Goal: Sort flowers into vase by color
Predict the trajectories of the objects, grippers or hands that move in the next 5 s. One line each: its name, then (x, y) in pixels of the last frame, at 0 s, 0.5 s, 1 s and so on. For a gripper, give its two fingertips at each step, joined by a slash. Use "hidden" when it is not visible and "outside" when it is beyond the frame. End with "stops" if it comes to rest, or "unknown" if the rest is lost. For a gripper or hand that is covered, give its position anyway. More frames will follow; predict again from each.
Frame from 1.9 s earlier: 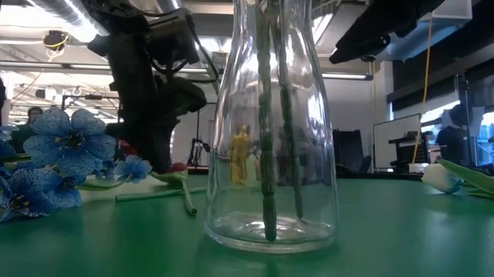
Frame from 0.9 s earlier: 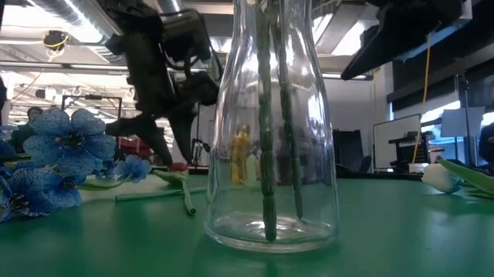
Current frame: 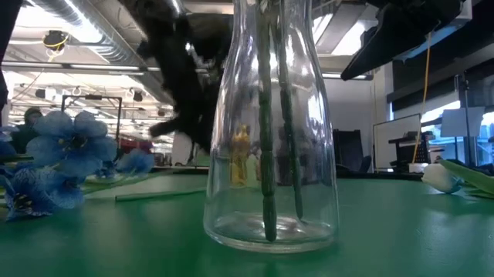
red tulip: (207, 161) hidden hidden hidden hidden (259, 27) (270, 70) (272, 81) stops
robot's left gripper: (218, 158)/(218, 157) outside outside outside outside outside outside (25, 72)/(57, 71) (19, 146)/(56, 150) (43, 182)/(80, 181) (52, 167)/(84, 168)

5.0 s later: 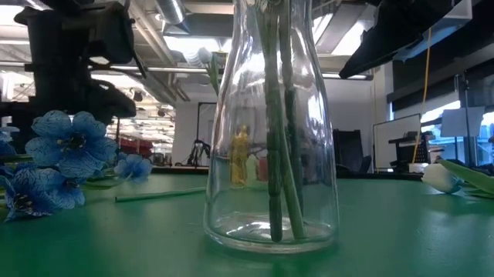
blue flower sprig: (96, 174) (97, 174) (107, 171) (129, 147) (155, 69) (172, 11) hidden (230, 4) (224, 11) (220, 23) (226, 35)
robot's left gripper: (52, 167)/(84, 168) (76, 169)/(109, 165) (78, 179)/(106, 179) (114, 172)/(115, 172) (160, 79)/(160, 79) (173, 16)/(174, 16) outside outside (227, 15)/(227, 15) (223, 24)/(223, 24) (240, 48)/(240, 48)
robot's right gripper: (347, 69)/(343, 77) (347, 68)/(343, 77) (347, 68)/(343, 77) (347, 68)/(343, 77) (350, 76)/(345, 84) (337, 67)/(333, 76) (329, 52)/(324, 61) (320, 45)/(315, 56) (301, 44)/(297, 56) (301, 52)/(299, 62) (301, 56)/(299, 66)

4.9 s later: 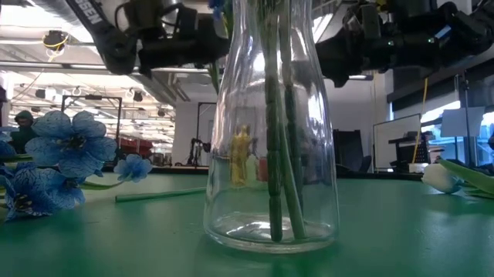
blue flower sprig: (228, 37) (221, 29) (215, 20) (206, 14) (206, 21) (222, 51) (228, 66) (228, 75) (228, 82) stops
robot's left gripper: (239, 43)/(239, 43) (243, 65)/(243, 64) (240, 45)/(240, 45) outside (198, 16)/(198, 15) (228, 50)/(228, 50) (231, 75)/(231, 75) (229, 85)/(234, 81) (216, 49)/(223, 42) (184, 19)/(186, 5) (66, 56)/(17, 18)
robot's right gripper: (301, 55)/(299, 64) (301, 57)/(299, 67) (301, 61)/(300, 70) (301, 65)/(300, 74) (301, 63)/(300, 72) (301, 65)/(300, 74) (301, 67)/(300, 76) (302, 69)/(301, 78) (302, 74)/(302, 82) (304, 83)/(304, 91) (313, 106)/(313, 113)

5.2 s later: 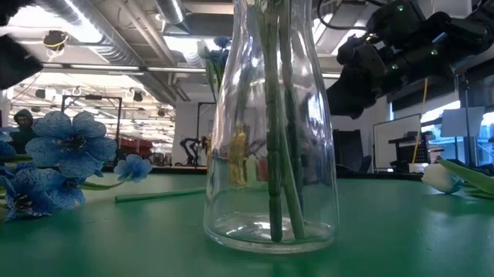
blue flower sprig: (52, 167) (52, 167) (52, 167) (83, 122) (101, 22) (154, 6) (189, 19) (206, 39) (223, 58) (219, 63) (215, 60)
robot's left gripper: outside outside outside (12, 143)/(10, 143) outside outside (191, 15)/(191, 14) (222, 50)/(222, 50) (227, 73)/(227, 72) (225, 86)/(228, 85) (216, 87)/(223, 82)
robot's right gripper: (312, 105)/(312, 112) (312, 103)/(312, 111) (312, 103)/(312, 111) (312, 102)/(312, 111) (310, 100)/(310, 108) (309, 100)/(310, 108) (307, 94)/(307, 102) stops

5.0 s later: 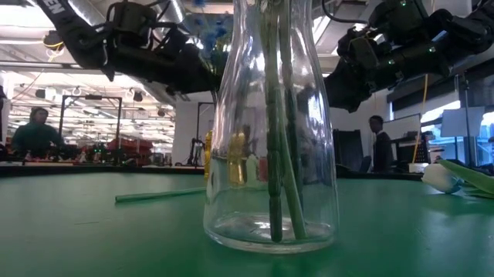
white tulip: (468, 180) (468, 180) (468, 180) (468, 180) (468, 180) (468, 180) (451, 169) (358, 62) (291, 24) (259, 43) (247, 55)
robot's left gripper: (216, 87)/(223, 82) (196, 84)/(203, 80) (168, 75)/(173, 67) (161, 63)/(163, 50) (162, 59)/(163, 45) (162, 60)/(163, 46) (162, 53)/(163, 37) (167, 35)/(167, 18) (169, 29)/(169, 13) (168, 33)/(169, 19) (168, 33)/(169, 19)
robot's right gripper: (307, 95)/(308, 103) (307, 94)/(308, 102) (339, 91)/(341, 101) (438, 101)/(443, 112) outside outside outside (333, 17)/(333, 17) (288, 3)/(288, 4) (267, 30)/(267, 30) (259, 25)/(259, 25)

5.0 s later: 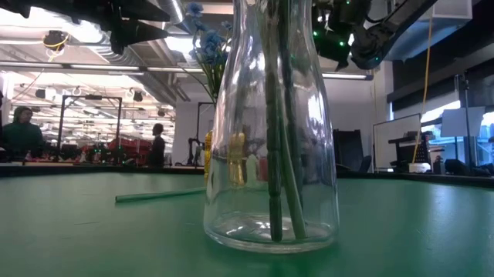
white tulip: (247, 55) (241, 62) (238, 62) (238, 62) (235, 68) (232, 75) stops
gold vase: (227, 158) (227, 158) (227, 158) (227, 158) (236, 157) (242, 156) stops
robot's left gripper: (168, 33)/(169, 19) (167, 37)/(168, 24) (165, 43)/(167, 29) (165, 43)/(167, 29) (165, 44)/(168, 31) (165, 44)/(168, 31) (165, 44)/(168, 31) (165, 44)/(168, 31) (159, 80)/(161, 64) (187, 107)/(191, 89) (227, 156)/(240, 150)
robot's right gripper: (259, 25)/(259, 25) (241, 27)/(241, 27) (236, 22)/(236, 22) (234, 30)/(234, 30) (231, 59)/(231, 59) (233, 70)/(234, 74) (243, 56)/(245, 66) (256, 46)/(257, 57) (291, 47)/(295, 57) (312, 66)/(314, 78) (343, 67)/(341, 84)

